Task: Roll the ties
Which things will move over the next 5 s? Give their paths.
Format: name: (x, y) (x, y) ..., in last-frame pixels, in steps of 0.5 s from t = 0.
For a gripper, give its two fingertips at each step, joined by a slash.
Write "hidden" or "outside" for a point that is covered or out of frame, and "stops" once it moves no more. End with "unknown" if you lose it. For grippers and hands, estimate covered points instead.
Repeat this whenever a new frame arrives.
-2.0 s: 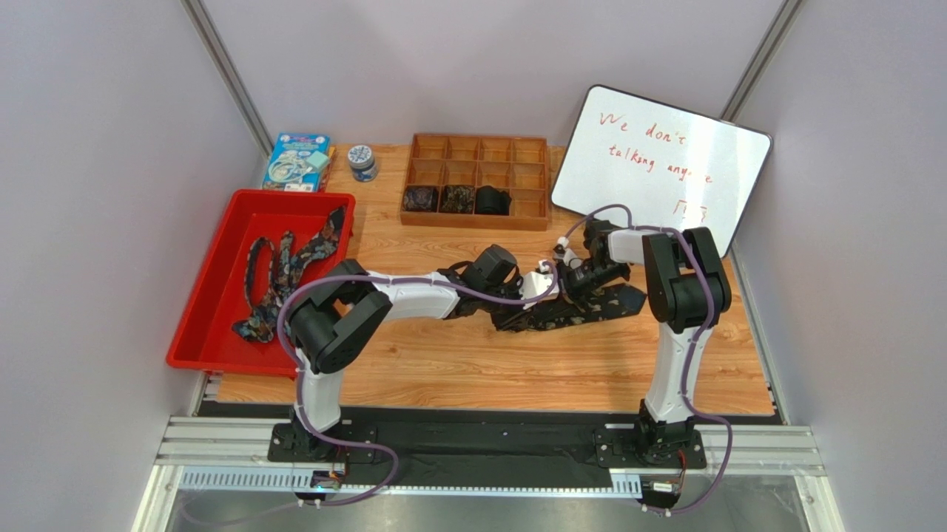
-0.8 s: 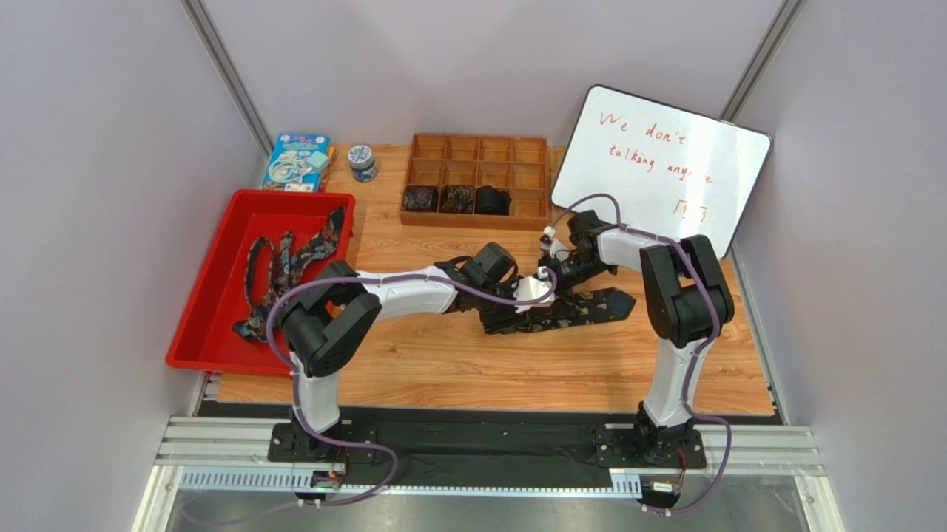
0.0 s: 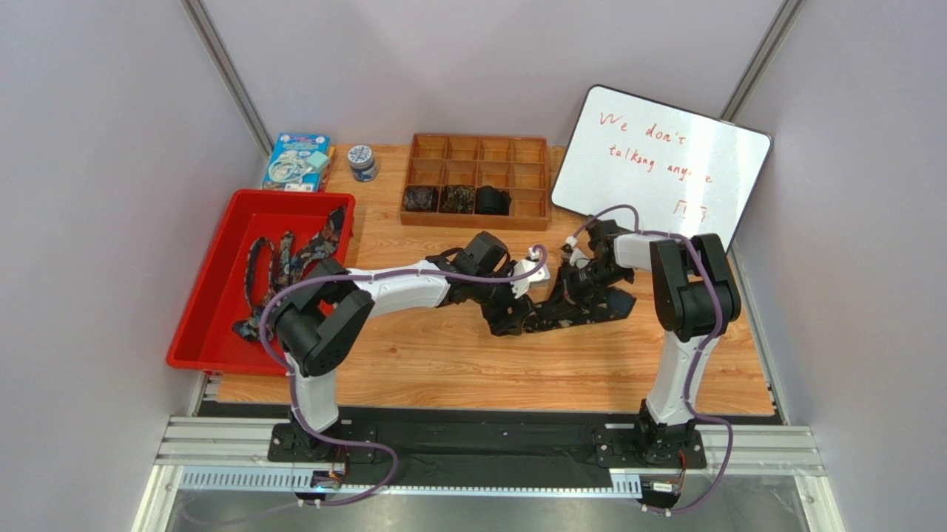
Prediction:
robot's left gripper: (514, 307)/(522, 333) (526, 314)/(530, 325) (520, 313)/(522, 322) (517, 312)/(518, 321) (516, 312)/(517, 322) (515, 311)/(517, 322) (509, 307)/(515, 332) (526, 301)/(534, 329) (537, 319)/(538, 329) stops
robot's right gripper: (542, 320)/(542, 320) (539, 320)/(539, 320) (539, 319)/(544, 322) (547, 302)/(560, 311) (533, 306)/(543, 316) (536, 311)/(536, 311) (547, 320)/(547, 320) (549, 320)/(549, 320) (548, 320)/(548, 320) (554, 305)/(566, 315) (547, 314)/(548, 315)

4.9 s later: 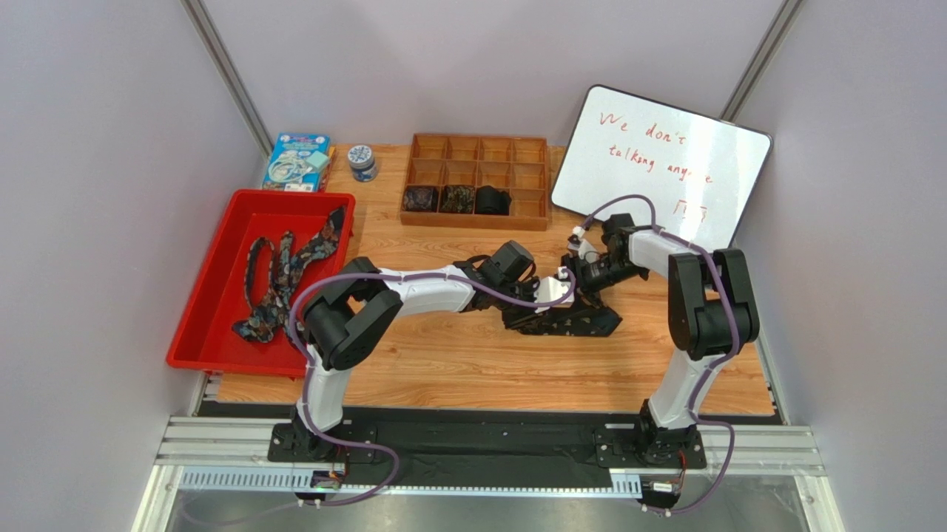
dark patterned tie: (561, 321) (554, 318) (555, 315) (551, 313) (546, 313) (545, 318) (545, 319) (545, 318) (541, 317) stops
robot's left gripper: (534, 318)/(535, 327) (526, 308)/(528, 333) (534, 293)/(538, 325) (537, 306)/(540, 326) (536, 309)/(539, 325) (533, 312)/(536, 328) (531, 317)/(533, 333) (532, 317)/(533, 333) (529, 315)/(530, 330) (524, 310)/(526, 332) (527, 306)/(530, 331)
robot's right gripper: (545, 310)/(554, 318) (550, 318)/(550, 318) (552, 318)/(552, 318) (545, 320)/(545, 320) (536, 319)/(536, 319) (531, 321)/(532, 321) (541, 310)/(546, 314) (542, 313)/(553, 321) (536, 313)/(536, 313) (541, 318)/(541, 318) (548, 318)/(548, 318)

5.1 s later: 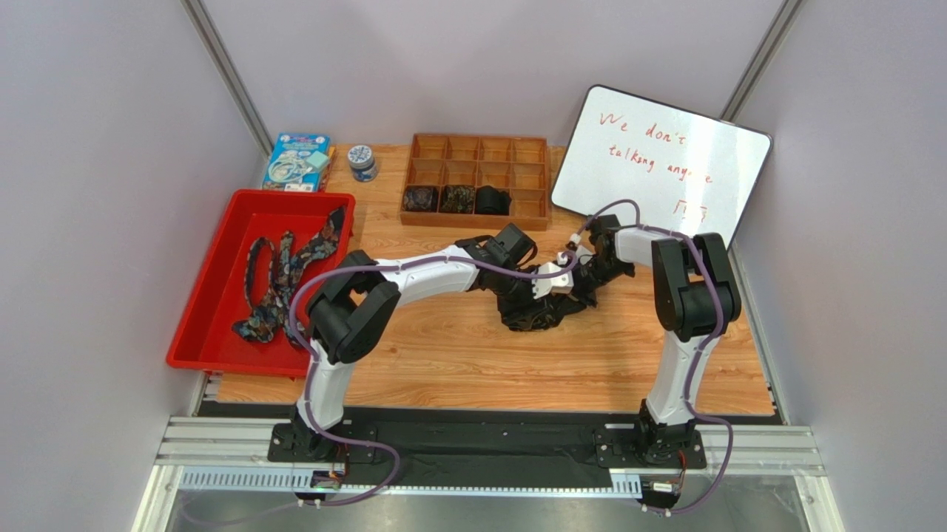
dark patterned tie: (536, 313) (538, 312) (536, 312) (533, 314) (530, 315) (529, 312) (531, 265) (528, 207) stops
robot's left gripper: (528, 310)/(530, 328) (529, 313)/(530, 321) (528, 314)/(528, 322) (527, 316)/(527, 323) (524, 315)/(525, 323) (514, 305)/(520, 330) (495, 263)/(510, 295) (454, 247)/(476, 272) (446, 250)/(470, 274) (447, 252)/(470, 276) (436, 249)/(460, 269)
robot's right gripper: (549, 317)/(549, 317) (551, 315)/(556, 317) (553, 301)/(577, 319) (542, 299)/(562, 313) (545, 305)/(545, 305) (548, 303)/(548, 303) (550, 250)/(550, 250) (544, 188)/(544, 188) (544, 191)/(544, 191) (540, 194)/(540, 194) (528, 190)/(542, 192)

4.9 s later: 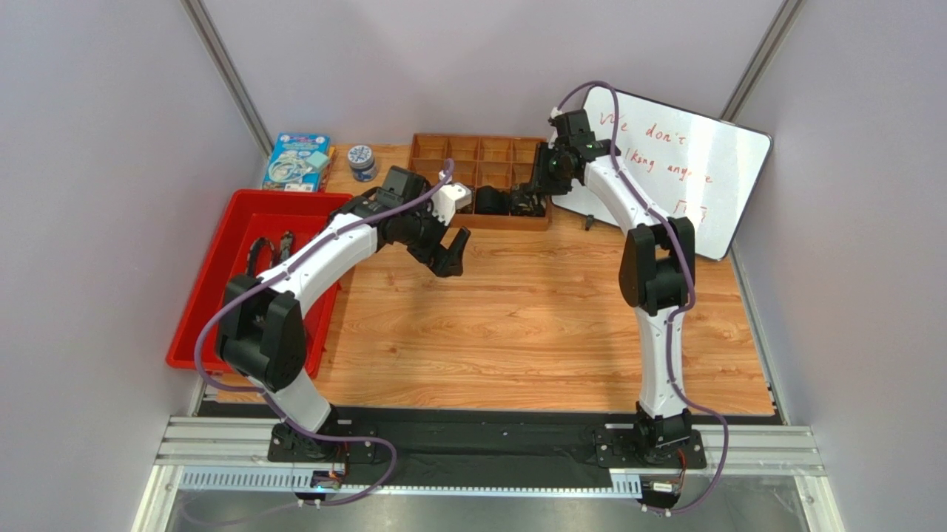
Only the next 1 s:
robot's left gripper: (437, 250)/(461, 271) (419, 206)/(445, 223) (397, 207)/(428, 218)
robot's right gripper: (529, 191)/(541, 193) (542, 161)/(577, 166) (608, 223)/(644, 230)

